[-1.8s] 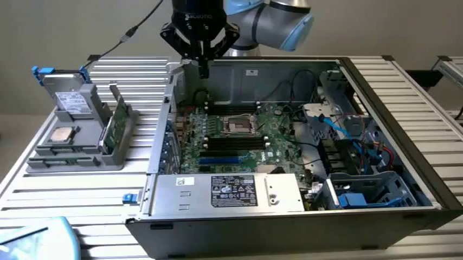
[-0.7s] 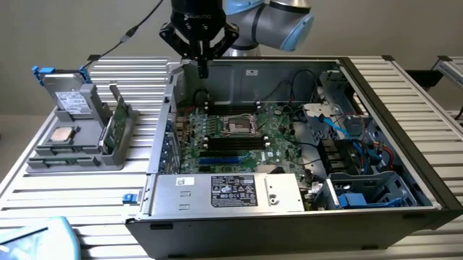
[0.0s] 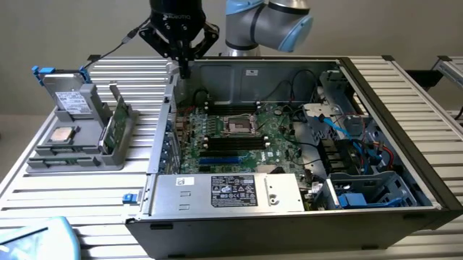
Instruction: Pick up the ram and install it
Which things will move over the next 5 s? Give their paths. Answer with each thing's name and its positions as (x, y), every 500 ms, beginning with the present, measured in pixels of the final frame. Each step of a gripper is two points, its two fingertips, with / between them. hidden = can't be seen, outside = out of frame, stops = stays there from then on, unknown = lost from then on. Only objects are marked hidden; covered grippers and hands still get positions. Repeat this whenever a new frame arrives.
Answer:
gripper: (186, 76)/(186, 76) (172, 76)/(172, 76) (160, 77)/(160, 77) (148, 78)/(148, 78) (136, 79)/(135, 79) (124, 80)/(124, 80) (112, 82)/(112, 82) (101, 85)/(101, 85) (90, 88)/(89, 88) (79, 91)/(79, 91) (68, 95)/(68, 95)

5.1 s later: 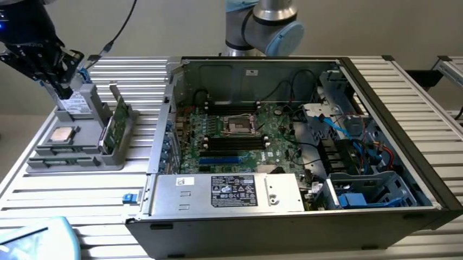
gripper: (67, 96)/(66, 95) (61, 100)/(60, 100) (54, 105)/(54, 105) (48, 110)/(48, 110) (47, 110)/(47, 110) (47, 110)/(47, 110) (47, 110)/(47, 110) (47, 110)/(47, 110) (48, 112)/(48, 112) (49, 114)/(48, 114) (50, 116)/(49, 116)

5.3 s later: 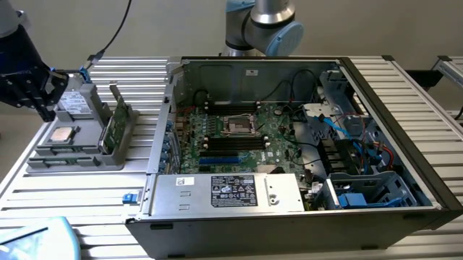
gripper: (50, 118)/(50, 118) (50, 119)/(50, 119) (50, 120)/(50, 120) (51, 121)/(50, 121) (51, 122)/(51, 122) (51, 123)/(51, 123) (52, 124)/(52, 124) (53, 125)/(52, 125) (53, 127)/(53, 127) stops

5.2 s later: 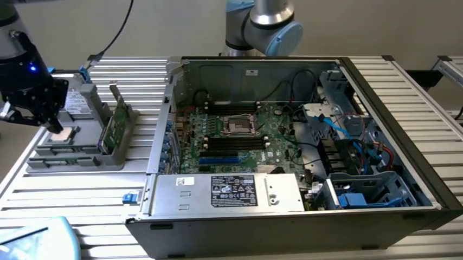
gripper: (56, 130)/(56, 130) (57, 131)/(57, 131) (58, 132)/(58, 132) (58, 133)/(58, 133) (59, 133)/(59, 133) (59, 133)/(59, 133) (59, 133)/(59, 133) (60, 132)/(58, 135) (61, 130)/(57, 137) (59, 133)/(55, 140) (59, 136)/(55, 144)

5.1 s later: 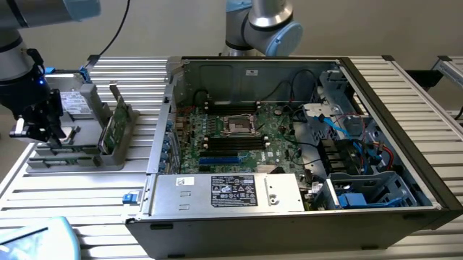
gripper: (59, 137)/(55, 145) (61, 141)/(57, 149) (62, 145)/(58, 153) (63, 148)/(60, 156) (65, 151)/(62, 159) (67, 154)/(64, 161) (68, 156)/(66, 164) stops

